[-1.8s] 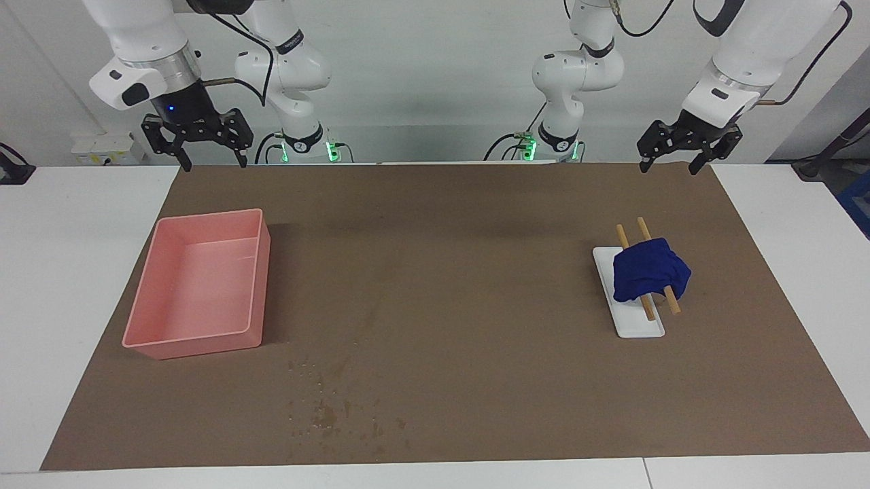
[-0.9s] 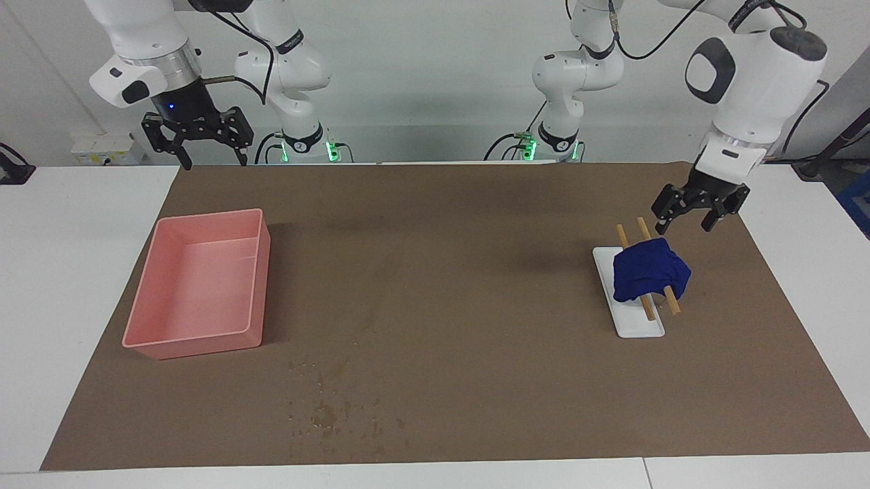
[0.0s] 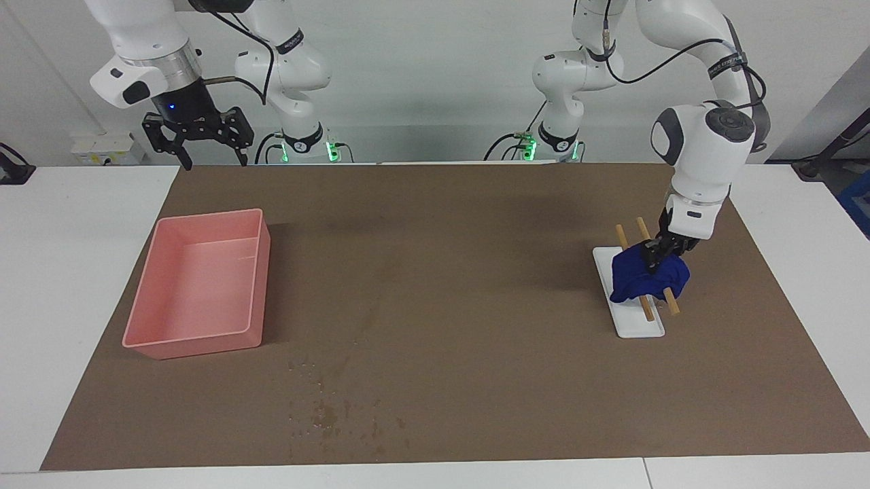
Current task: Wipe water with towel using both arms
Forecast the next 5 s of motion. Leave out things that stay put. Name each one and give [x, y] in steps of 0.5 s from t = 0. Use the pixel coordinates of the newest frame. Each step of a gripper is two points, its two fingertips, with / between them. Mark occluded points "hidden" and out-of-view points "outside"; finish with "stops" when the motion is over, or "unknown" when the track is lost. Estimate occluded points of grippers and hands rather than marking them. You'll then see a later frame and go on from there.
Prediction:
dark blue towel: [648, 272] [635, 269] [577, 259] [494, 246] [462, 235] [431, 214] [421, 201] [418, 198] [412, 194] [395, 211] [387, 227]
robot's left gripper: [652, 271]/[672, 263] [659, 265]/[666, 262] [582, 257]/[586, 252] [493, 239]/[493, 233] [463, 229]/[461, 222] [432, 196]/[430, 190] [425, 188]/[423, 181] [423, 186]/[423, 179] [435, 194]/[432, 173] [537, 235]/[534, 212] [600, 244]/[631, 234]
robot's right gripper: [191, 166]/[242, 162] [191, 166]/[242, 163] [226, 165]/[267, 167] [332, 175]/[352, 188] [379, 184]/[381, 207] [422, 195]/[425, 218] [427, 207]/[430, 219] [429, 209]/[430, 211] [412, 202]/[414, 203] [394, 209]/[398, 209] [382, 231]/[385, 230]

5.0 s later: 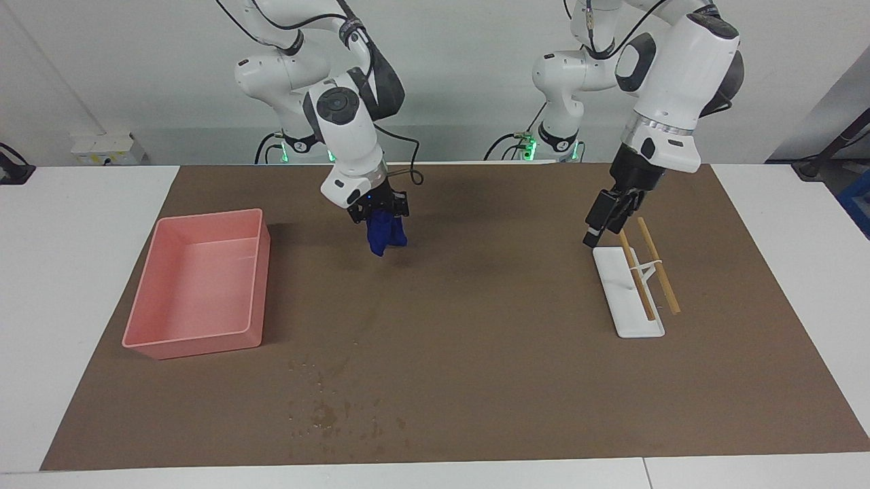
dark blue towel: [386, 228] [381, 258] [379, 275] [369, 291] [369, 300] [387, 291] [403, 274] [405, 263] [383, 273] [358, 308] [362, 325]
robot's left gripper: [603, 243]/[637, 234] [621, 193]/[668, 191] [631, 184]/[679, 182] stops
robot's right gripper: [381, 233]/[385, 233] [380, 270]/[384, 269] [374, 300]/[377, 299] [349, 330]/[350, 330] [376, 324]/[377, 324] [393, 308]/[393, 308] [412, 279]/[412, 279] [420, 267]/[420, 267] [369, 297]/[369, 297] [339, 345]/[339, 345] [363, 357]/[364, 357]

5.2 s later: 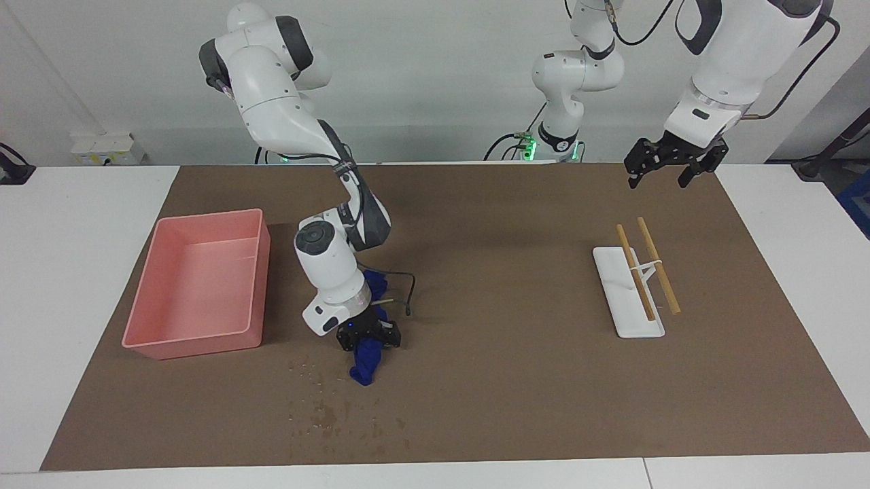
dark blue towel: [368, 327] [386, 323] [405, 293] [418, 273] [419, 273] [353, 263] [286, 223] [214, 221] [209, 252] [225, 289] [226, 292]
robot's right gripper: [376, 353]/[377, 353] [399, 330]/[400, 330] [420, 297]/[421, 297] [431, 281]/[431, 281] [416, 282]/[417, 282] [349, 272]/[349, 272] [289, 231]/[289, 231] [199, 213]/[200, 213] [201, 252]/[205, 252] [161, 259]/[204, 253] [163, 244]/[214, 237]

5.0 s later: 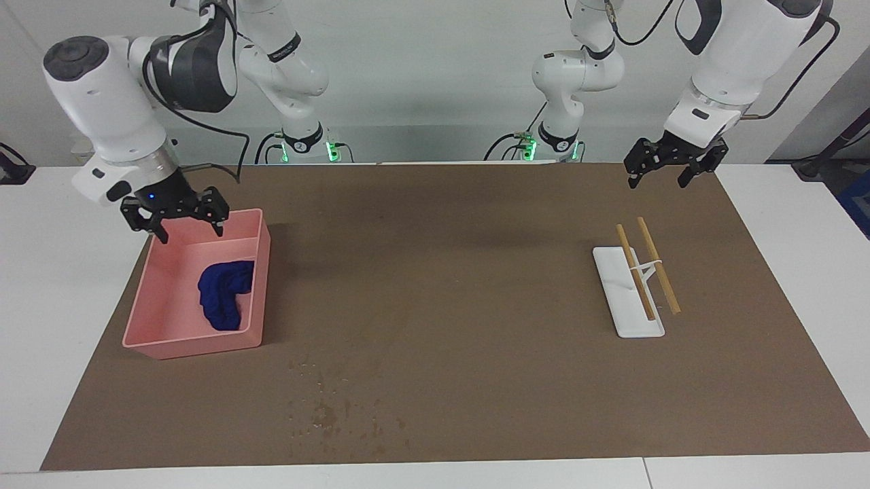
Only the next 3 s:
robot's right gripper: [167, 239]/[218, 233] [219, 172]/[268, 170] [220, 189]/[270, 187] [230, 195]/[279, 192] stops

